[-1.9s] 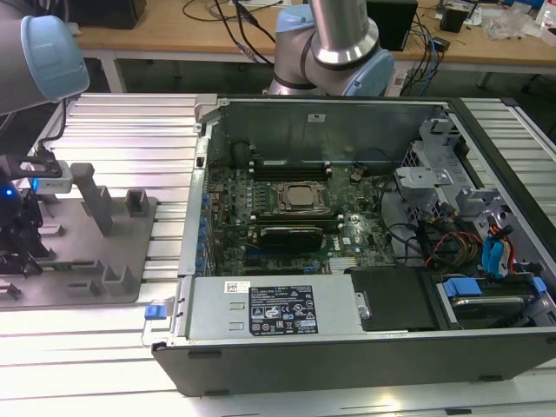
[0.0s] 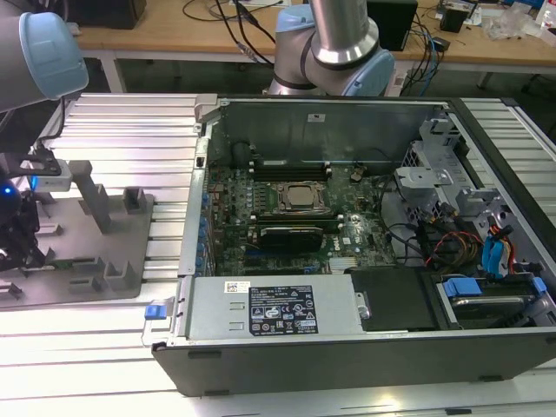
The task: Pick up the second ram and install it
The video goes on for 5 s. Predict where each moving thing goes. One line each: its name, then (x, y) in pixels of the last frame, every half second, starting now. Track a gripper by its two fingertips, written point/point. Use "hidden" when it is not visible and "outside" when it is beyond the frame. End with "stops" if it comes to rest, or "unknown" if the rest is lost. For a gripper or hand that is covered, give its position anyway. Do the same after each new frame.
green RAM stick: (48, 265) (48, 265) (47, 264) (46, 261) (44, 257) (42, 252) (40, 248) (38, 243) (37, 240) (36, 235) (35, 230)
gripper: (39, 279)/(39, 279) (40, 279)/(40, 279) (40, 279)/(40, 279) (36, 275)/(36, 275) (32, 270)/(32, 270) (28, 266)/(28, 266) (26, 262)/(26, 262) (22, 258)/(22, 258) (19, 254)/(19, 254) (16, 250)/(16, 250) (12, 245)/(12, 245)

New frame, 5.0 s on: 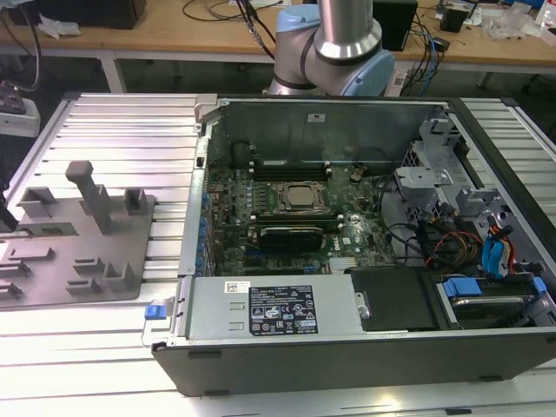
green RAM stick: (35, 230) (33, 223) (31, 216) (30, 210) (30, 208) (29, 206) (27, 199) (23, 183) (18, 168) (16, 158) (16, 159)
gripper: (12, 245)/(12, 245) (8, 239)/(8, 239) (4, 235)/(4, 235) outside outside outside outside outside outside outside outside

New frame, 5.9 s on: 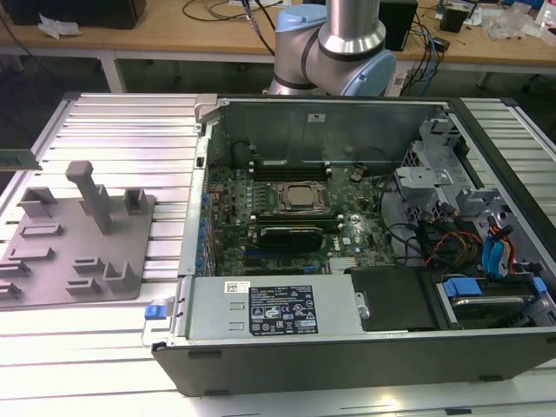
green RAM stick: (17, 160) (16, 153) (18, 150) (24, 149) (30, 149) (37, 149) (43, 149) (49, 149) (57, 149) (75, 149) (94, 149)
gripper: outside outside outside outside outside (3, 168)/(3, 168) (16, 168)/(16, 168) (29, 167)/(29, 167) (49, 167)/(49, 167) (61, 167)/(61, 167) (89, 166)/(89, 166)

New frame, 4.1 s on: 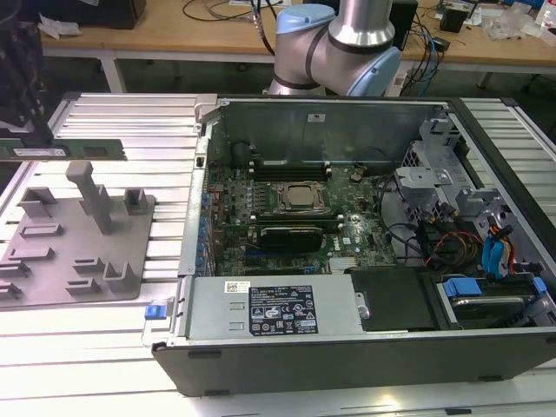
green RAM stick: (58, 149) (79, 149) (97, 149) (114, 149) (129, 149) (149, 149) (166, 149) (181, 149) (198, 149) (216, 149) (234, 149)
gripper: (51, 167)/(51, 167) (64, 167)/(64, 167) (93, 166)/(93, 166) (111, 166)/(111, 166) (122, 166)/(122, 166) (141, 165)/(141, 165) (158, 165)/(158, 165) (171, 164)/(171, 164) (189, 164)/(189, 164) (210, 164)/(210, 164) (226, 163)/(226, 163)

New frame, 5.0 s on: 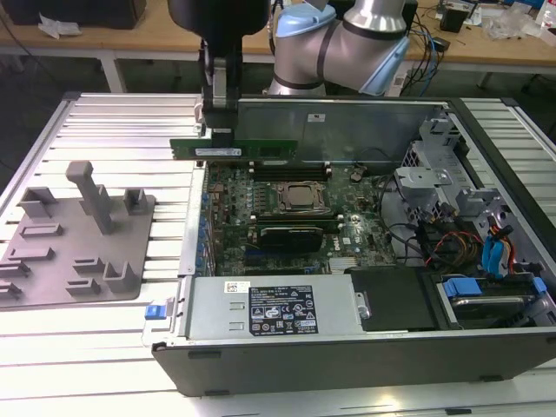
green RAM stick: (234, 149) (245, 149) (262, 149) (277, 149) (280, 153) (287, 156) (298, 160) (309, 163) (321, 167) (328, 168) (334, 170)
gripper: (226, 163)/(226, 163) (237, 163)/(237, 163) (252, 163)/(252, 163) (266, 162)/(266, 162) (269, 163)/(269, 163) (276, 168)/(276, 168) (289, 172)/(289, 172) (300, 174)/(300, 174) (309, 177)/(309, 177) (316, 179)/(316, 179) (323, 180)/(323, 180)

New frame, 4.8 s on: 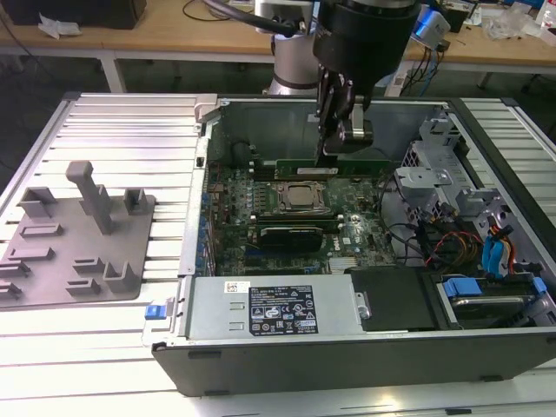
green RAM stick: (333, 169) (336, 170) (336, 168) (332, 166) (324, 168) (319, 173) (314, 177) (310, 180) (306, 184) (305, 187) (305, 189)
gripper: (321, 179)/(321, 179) (325, 181)/(325, 181) (324, 179)/(324, 179) (320, 175)/(320, 175) (313, 177)/(313, 177) (311, 180)/(311, 180) (303, 187)/(303, 187) (299, 187)/(299, 187) (296, 193)/(296, 193) (296, 196)/(296, 196) (295, 198)/(295, 198)

